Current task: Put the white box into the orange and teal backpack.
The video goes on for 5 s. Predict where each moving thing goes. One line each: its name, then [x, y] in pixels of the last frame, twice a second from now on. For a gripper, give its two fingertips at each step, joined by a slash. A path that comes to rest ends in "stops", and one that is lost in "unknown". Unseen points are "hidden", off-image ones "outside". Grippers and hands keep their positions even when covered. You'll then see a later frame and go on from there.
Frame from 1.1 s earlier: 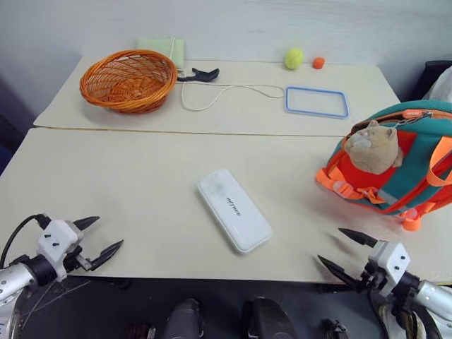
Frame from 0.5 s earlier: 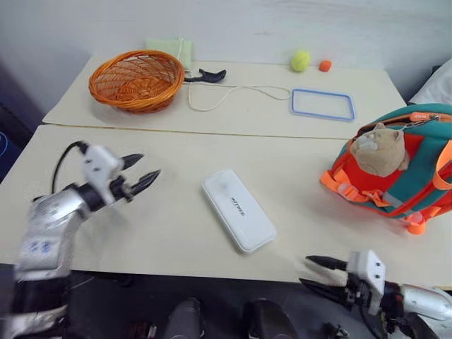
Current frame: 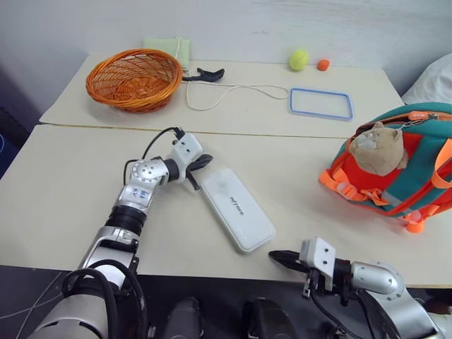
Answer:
white box: [237, 210] [234, 213] [250, 236] [244, 233] [235, 230] [234, 225] [234, 225] [232, 225] [227, 224] [217, 212] [202, 199]
left gripper: [213, 157]/[213, 159] [206, 176]/[207, 178] [206, 212]/[207, 214] [199, 213]/[199, 215] [191, 211]/[192, 214] [171, 210]/[173, 213] [168, 212]/[171, 213] [198, 213]/[204, 208] [210, 222]/[216, 219] [201, 214]/[206, 211] [186, 206]/[191, 204]
right gripper: [269, 252]/[268, 254] [271, 238]/[270, 240] [290, 210]/[290, 213] [291, 217]/[290, 219] [284, 229]/[283, 231] [282, 219]/[282, 221] [292, 228]/[292, 230] [278, 224]/[278, 226] [273, 222]/[273, 225] [309, 207]/[307, 209] [352, 187]/[349, 188]

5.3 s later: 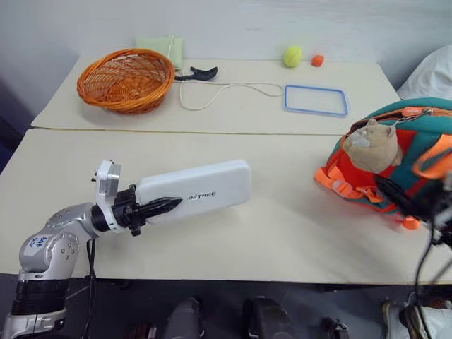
white box: [194, 191] [145, 143] [118, 136] [170, 138] [208, 155] hidden hidden hidden hidden hidden hidden
orange and teal backpack: [399, 157] [348, 144] [295, 151] [289, 155] [291, 158] [290, 158] [288, 158] [284, 157] [282, 156] [273, 151] [275, 151]
beige plush zipper charm: [372, 147] [290, 123] [242, 153] [238, 167] [236, 173] [234, 174] [233, 174] [231, 172] [232, 169] [185, 134] [191, 167]
left gripper: [178, 201]/[182, 199] [137, 156]/[138, 152] [113, 152]/[113, 146] [157, 152]/[161, 151] [194, 158]/[198, 167] [206, 145]/[211, 165] [213, 127]/[219, 158] [202, 139]/[210, 171] [223, 150]/[233, 179] [179, 122]/[187, 137] [184, 157]/[194, 168]
right gripper: [378, 174]/[374, 176] [276, 157]/[272, 160] [263, 189]/[259, 192] [268, 198]/[265, 201] [267, 201]/[264, 204] [264, 201]/[262, 204] [261, 200]/[258, 203] [259, 197]/[256, 199] [256, 193]/[253, 196] [256, 189]/[253, 192] [260, 186]/[258, 188]

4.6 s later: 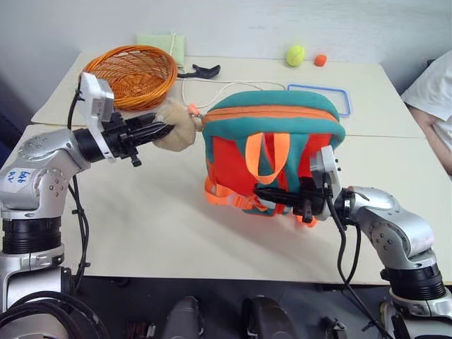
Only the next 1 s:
beige plush zipper charm: [174, 125] [195, 178] [191, 177]
left gripper: [167, 114]/[174, 126] [188, 168]/[199, 178] [153, 189]/[167, 210]
right gripper: [256, 188]/[254, 191] [261, 185]/[258, 188] [300, 186]/[287, 206]

